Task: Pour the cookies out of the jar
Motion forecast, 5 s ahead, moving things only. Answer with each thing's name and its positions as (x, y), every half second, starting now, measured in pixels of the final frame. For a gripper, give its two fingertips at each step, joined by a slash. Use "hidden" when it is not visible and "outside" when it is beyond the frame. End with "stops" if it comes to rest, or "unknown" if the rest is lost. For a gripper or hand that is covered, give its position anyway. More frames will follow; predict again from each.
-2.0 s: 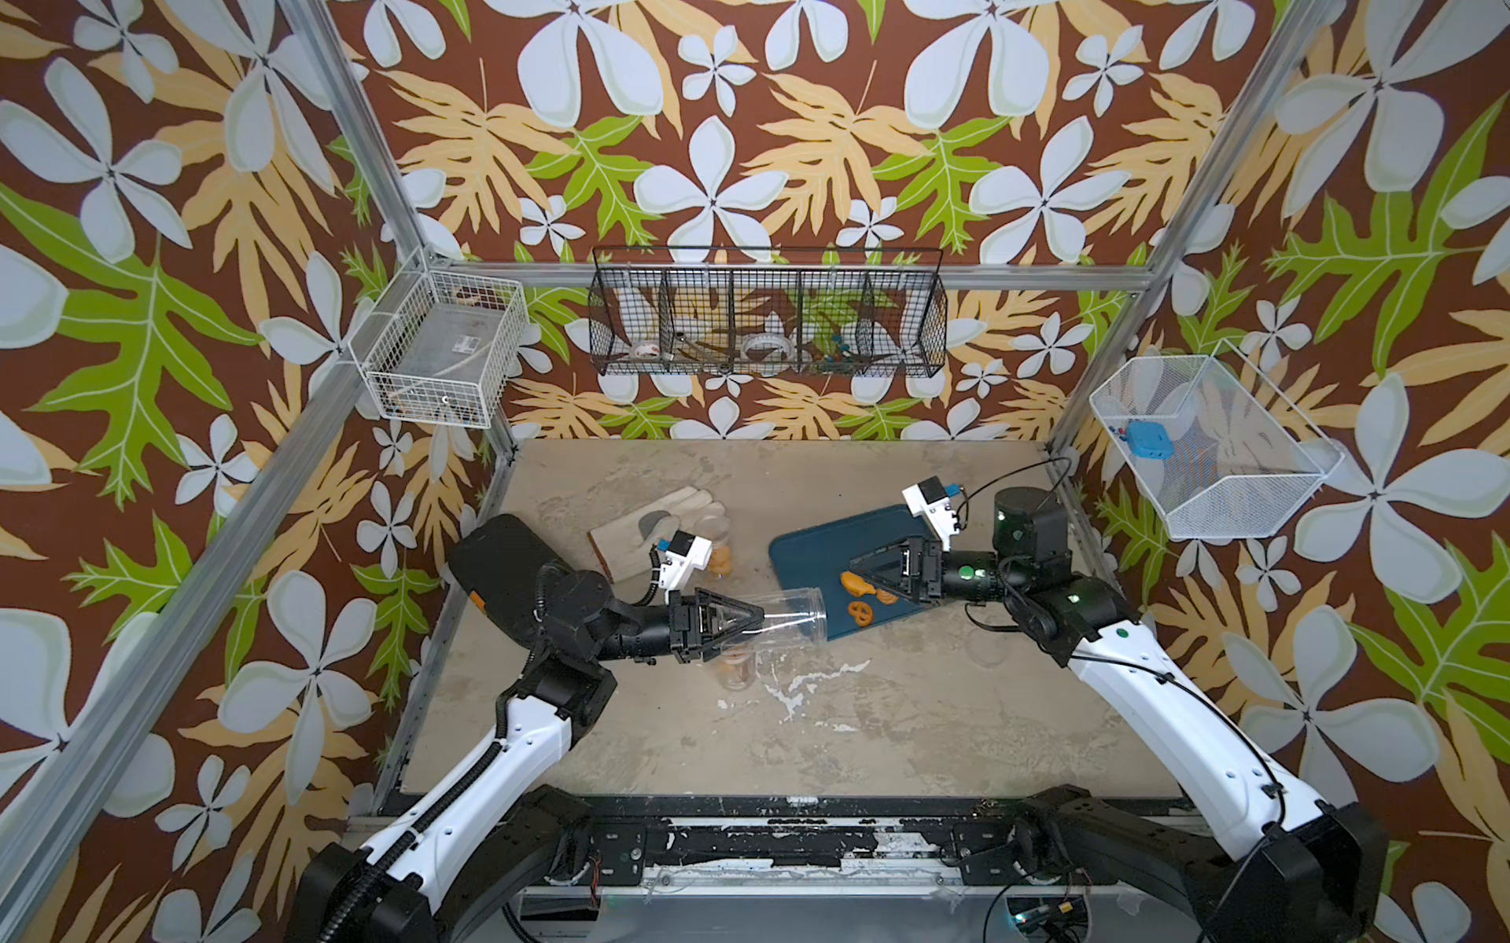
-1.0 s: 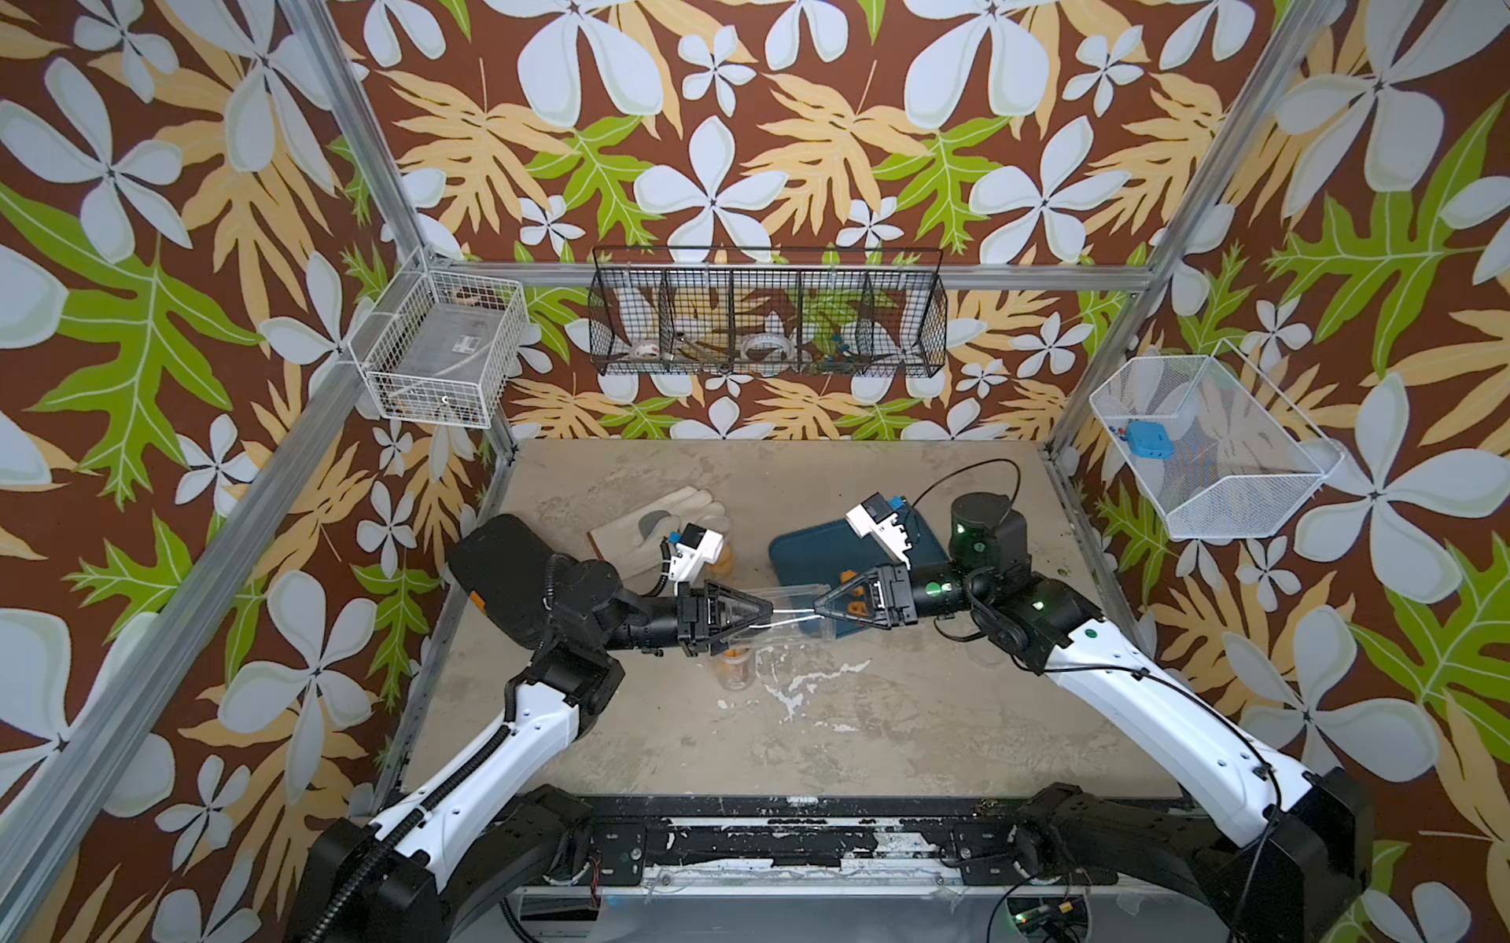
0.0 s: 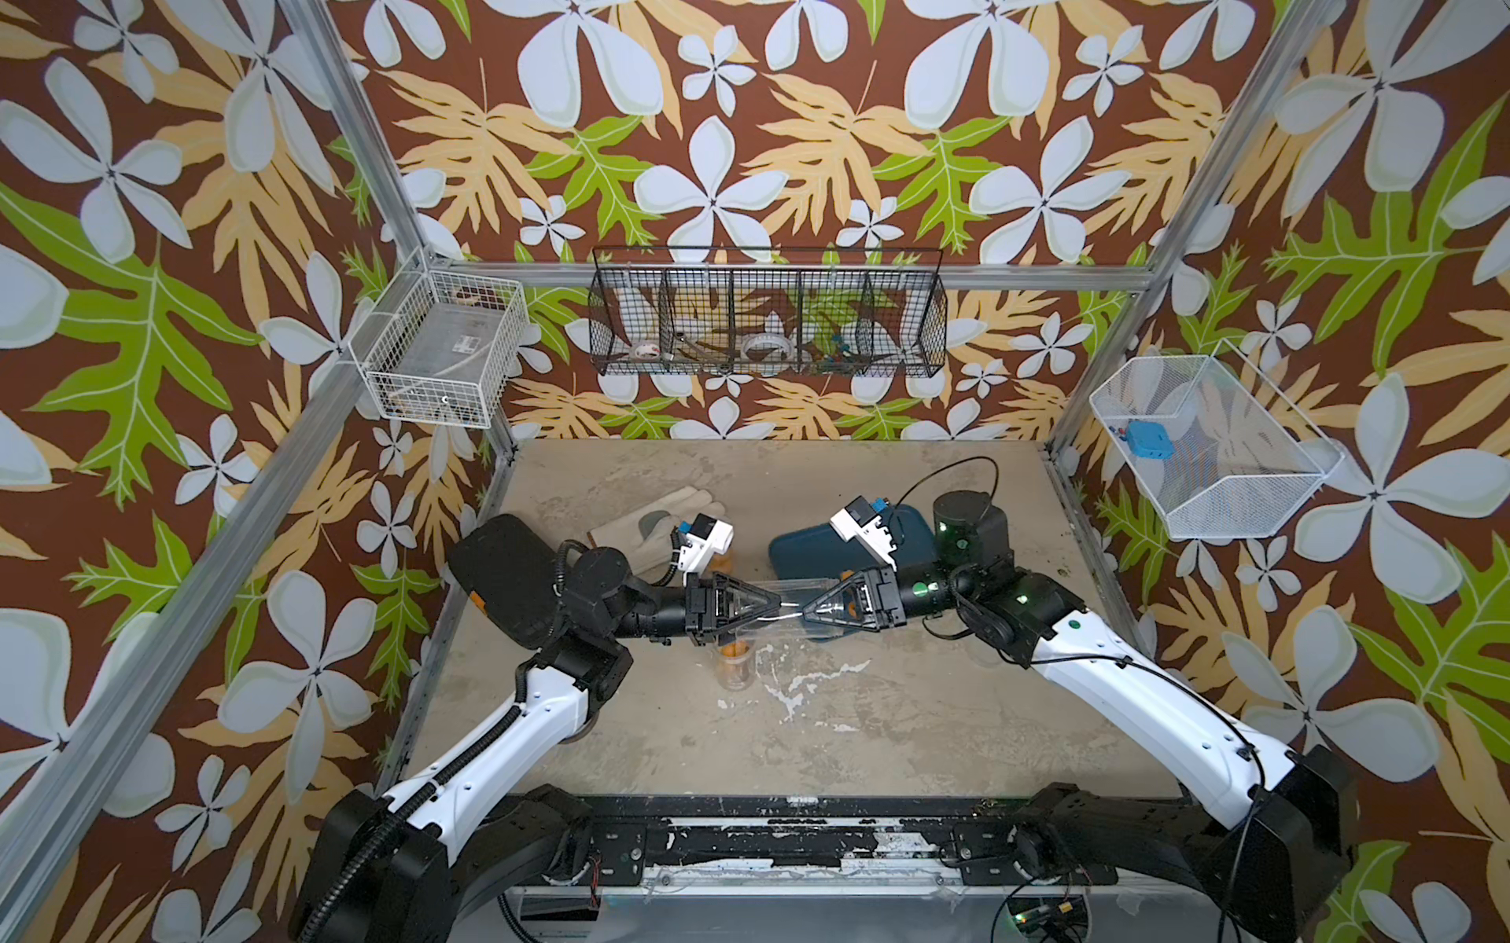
empty clear plastic jar: (795, 604) (795, 604) (795, 604) (795, 598) (793, 581) (807, 548) (811, 493) (818, 499) (816, 503) (815, 510) (820, 527)
robot's left gripper: (776, 612)/(778, 601) (778, 611)/(780, 601) (779, 610)/(780, 600) (769, 602)/(777, 582) (663, 568)/(702, 545) (654, 578)/(697, 555) (660, 594)/(703, 573) (658, 610)/(703, 591) stops
robot's right gripper: (804, 614)/(805, 614) (804, 615)/(805, 615) (804, 615)/(806, 615) (806, 614)/(807, 613) (807, 591)/(818, 592) (811, 556)/(837, 554) (806, 498)/(835, 491) (816, 510)/(845, 500) (811, 513)/(842, 502) (805, 512)/(842, 500) (810, 534)/(852, 521)

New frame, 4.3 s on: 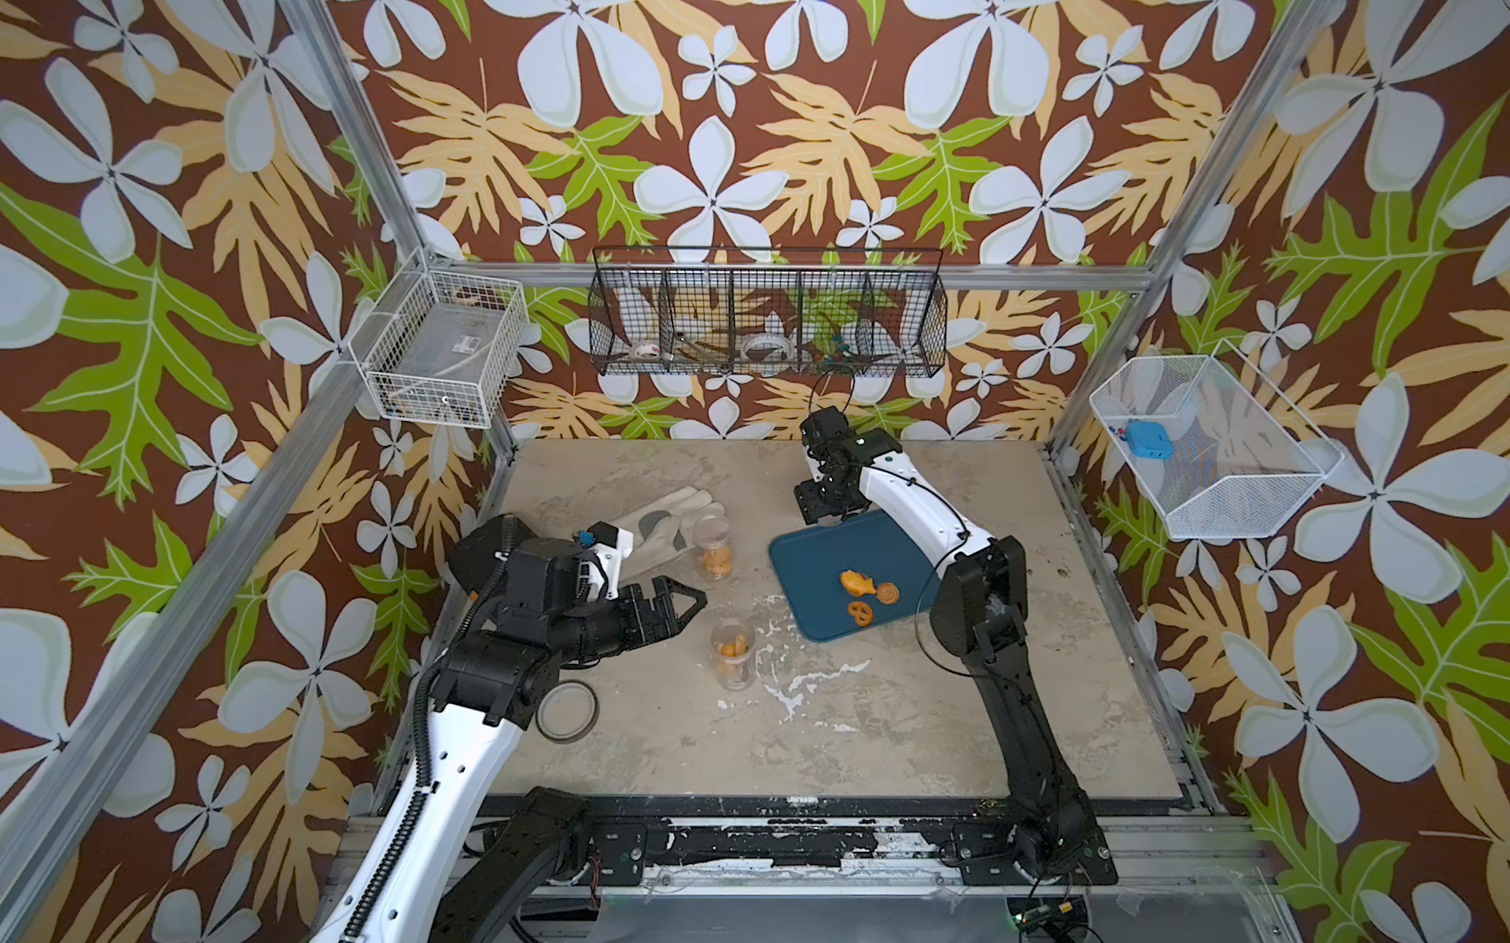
empty clear plastic jar: (814, 505) (818, 522) (823, 539) (839, 540) (878, 604) (903, 664) (906, 672) (907, 664) (908, 667) (905, 664) (899, 658)
robot's left gripper: (660, 617)/(705, 600) (659, 616)/(705, 600) (660, 617)/(705, 600) (656, 615)/(701, 598) (718, 612)/(775, 618) (811, 652)/(865, 693) (855, 671)/(888, 699) (878, 663)/(892, 674) (879, 669)/(885, 674) (875, 671)/(878, 673) (851, 653)/(854, 655)
robot's right gripper: (806, 513)/(843, 501) (801, 518)/(841, 506) (816, 559)/(854, 549) (821, 551)/(850, 550) (842, 613)/(861, 634) (883, 679)/(892, 715) (885, 649)/(890, 685) (886, 646)/(891, 682) (888, 648)/(893, 688) (886, 639)/(897, 703) (898, 665)/(918, 726)

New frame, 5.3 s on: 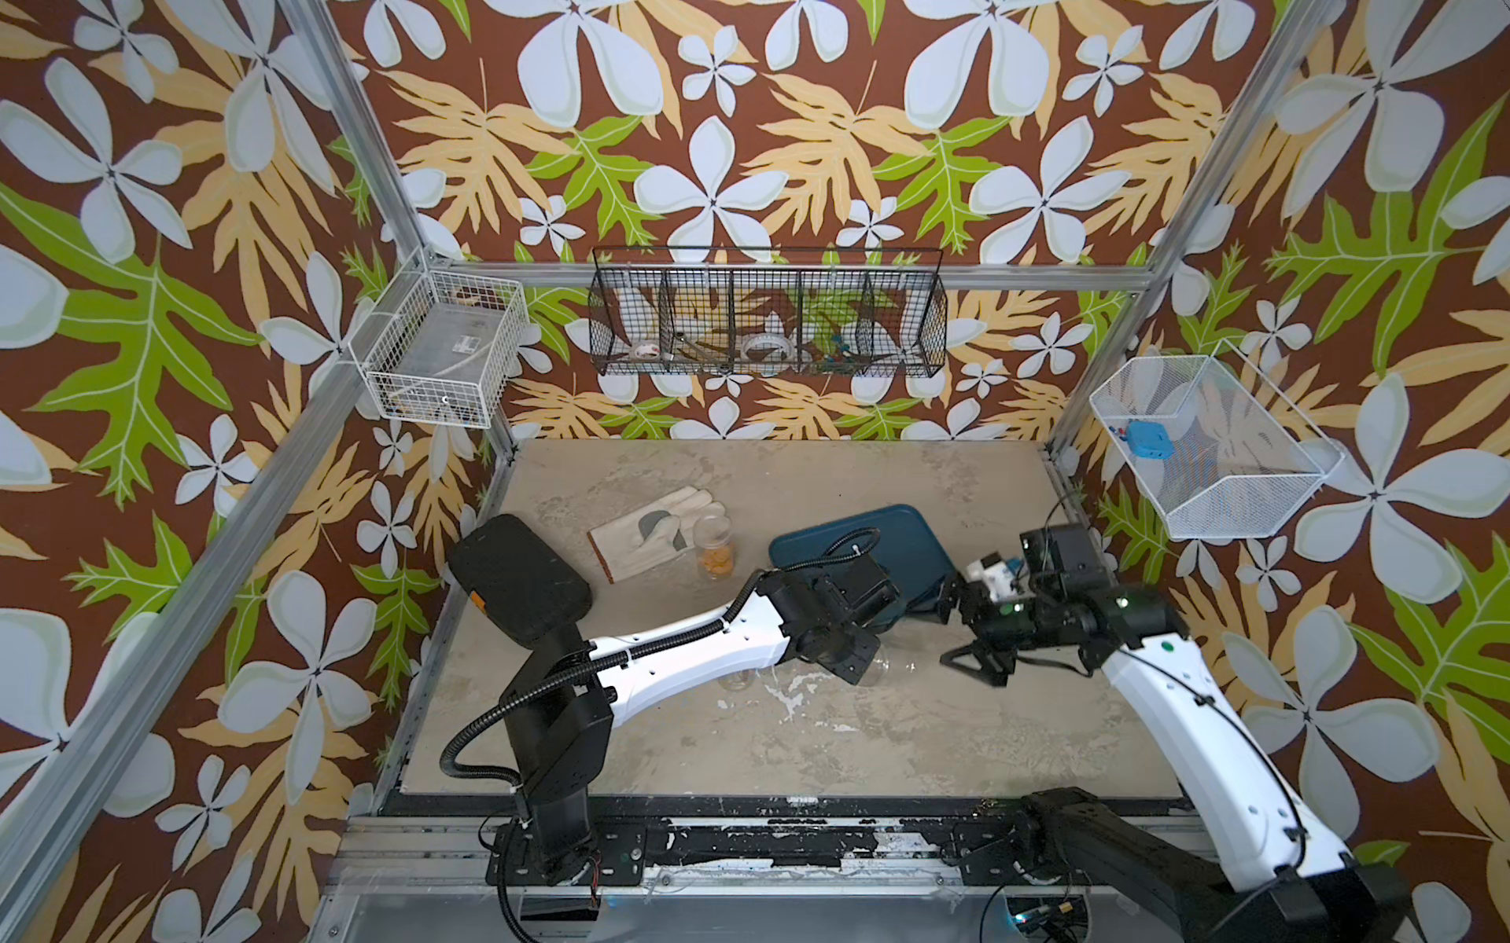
robot's left gripper: (849, 655)/(852, 657) (869, 646)/(872, 648) (885, 643)/(890, 646) (894, 639)/(907, 649) (900, 635)/(922, 650) (905, 625)/(937, 647) (872, 574)/(934, 607) (700, 599)/(762, 594) (643, 656)/(695, 629) (632, 669)/(681, 637) (631, 671)/(679, 637)
robot's right gripper: (903, 612)/(941, 659) (988, 549)/(1059, 565) (970, 596)/(1035, 611) (955, 624)/(1017, 640) (957, 611)/(1018, 627) (957, 598)/(1019, 614) (938, 557)/(998, 571) (830, 570)/(878, 557) (737, 641)/(778, 603) (707, 663)/(748, 620) (715, 661)/(753, 623)

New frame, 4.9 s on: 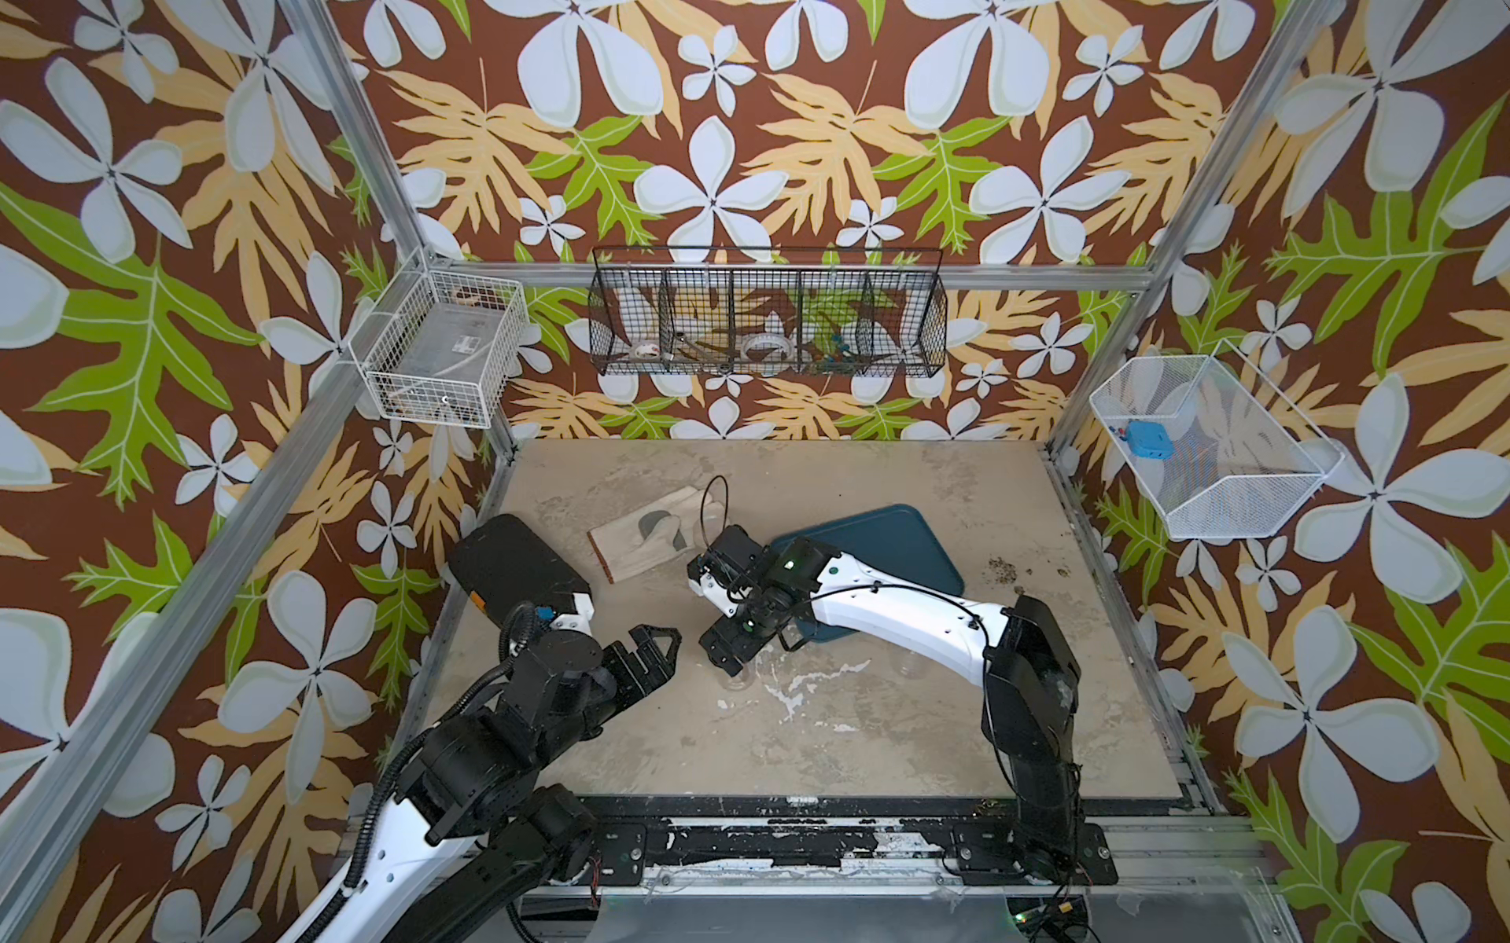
clear jar with orange cookies: (734, 653) (734, 653) (753, 637) (817, 603) (833, 579) (821, 571) (814, 573) (812, 575) (812, 575) (807, 580) (795, 586)
robot's left gripper: (631, 671)/(679, 637) (626, 672)/(677, 640) (639, 664)/(692, 637) (710, 649)/(761, 630) (775, 620)/(791, 587) (783, 609)/(787, 572) (799, 587)/(798, 553) (799, 589)/(796, 562) (798, 586)/(794, 561) (789, 589)/(786, 567) (775, 592)/(774, 571)
robot's right gripper: (715, 661)/(754, 621) (719, 658)/(750, 628) (736, 640)/(766, 617) (835, 590)/(861, 595) (858, 560)/(870, 574) (843, 545)/(848, 562) (839, 554)/(843, 570) (837, 555)/(840, 571) (837, 555)/(840, 572) (840, 546)/(847, 571) (828, 557)/(831, 581)

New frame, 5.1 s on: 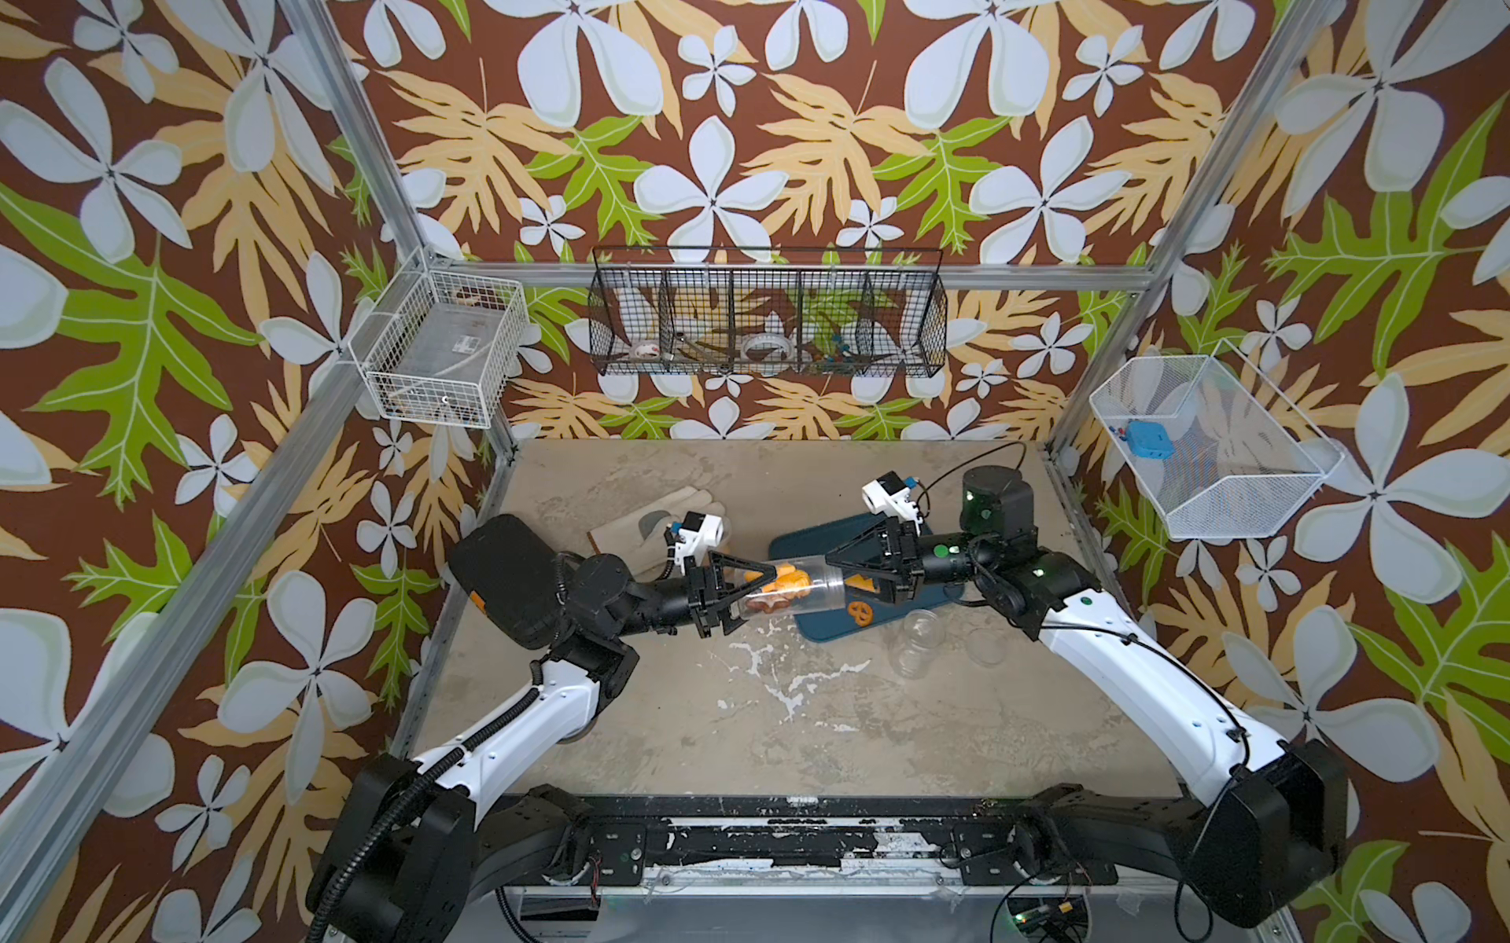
robot's right gripper: (826, 558)/(830, 582) (827, 570)/(830, 591) (827, 573)/(830, 590) (828, 579)/(830, 584) (835, 596)/(836, 582) (834, 619)/(836, 579) (836, 638)/(838, 582) (854, 612)/(879, 530) (869, 537)/(885, 551) (833, 587)/(840, 604) (828, 592)/(832, 604)

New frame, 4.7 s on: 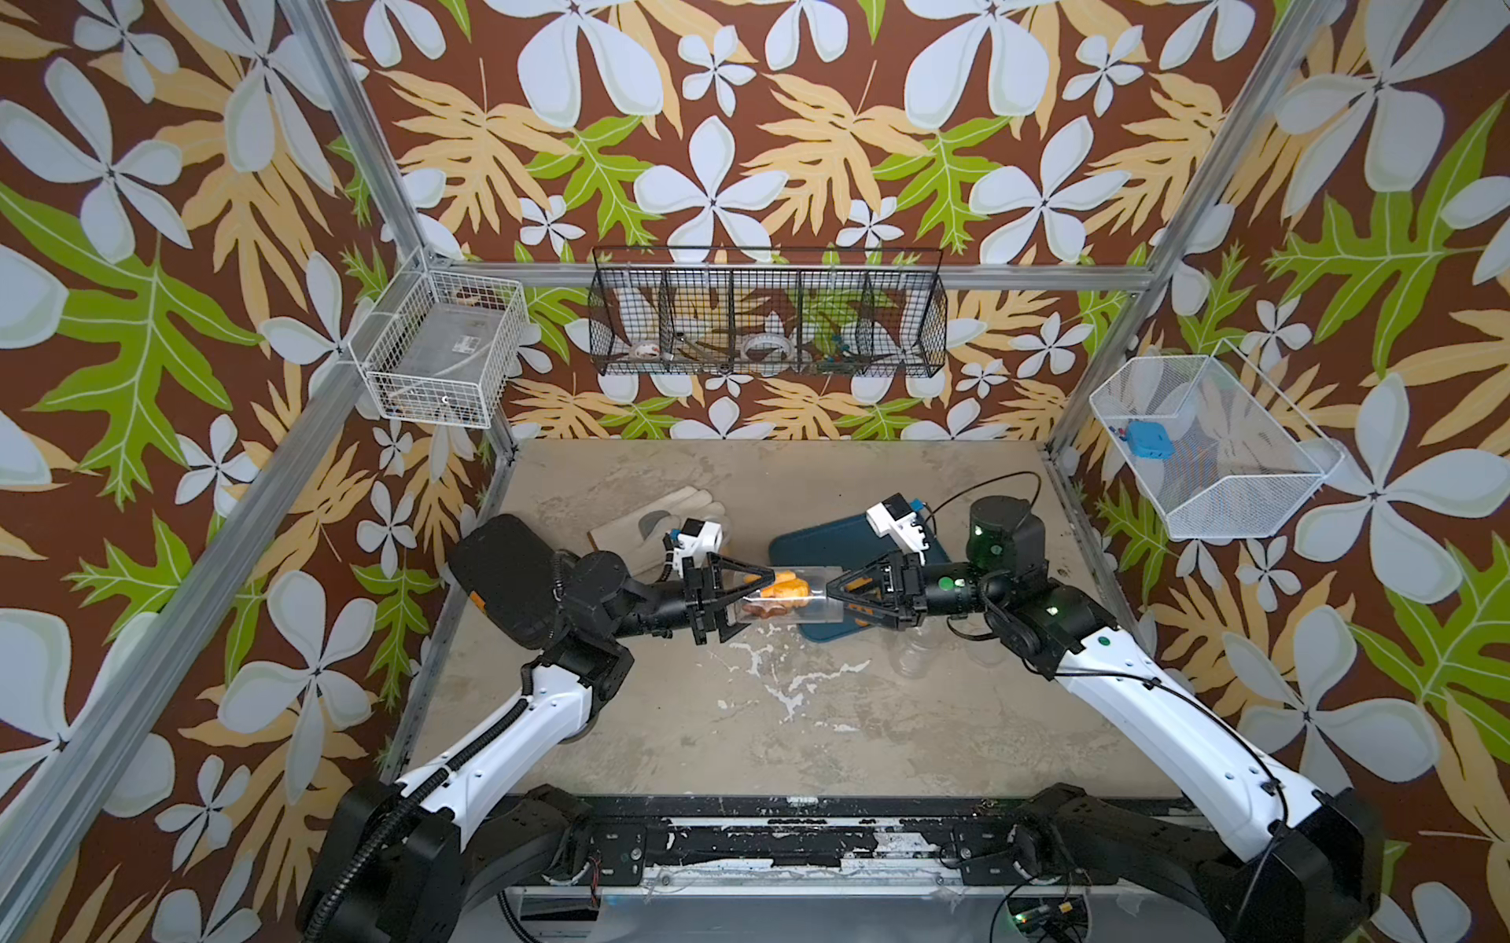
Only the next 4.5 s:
robot's right gripper: (828, 590)/(833, 604) (828, 592)/(832, 602) (837, 609)/(841, 588) (836, 625)/(843, 578) (828, 632)/(838, 570) (847, 603)/(881, 522) (857, 541)/(878, 558) (827, 566)/(835, 582) (832, 583)/(837, 595) (832, 581)/(837, 587)

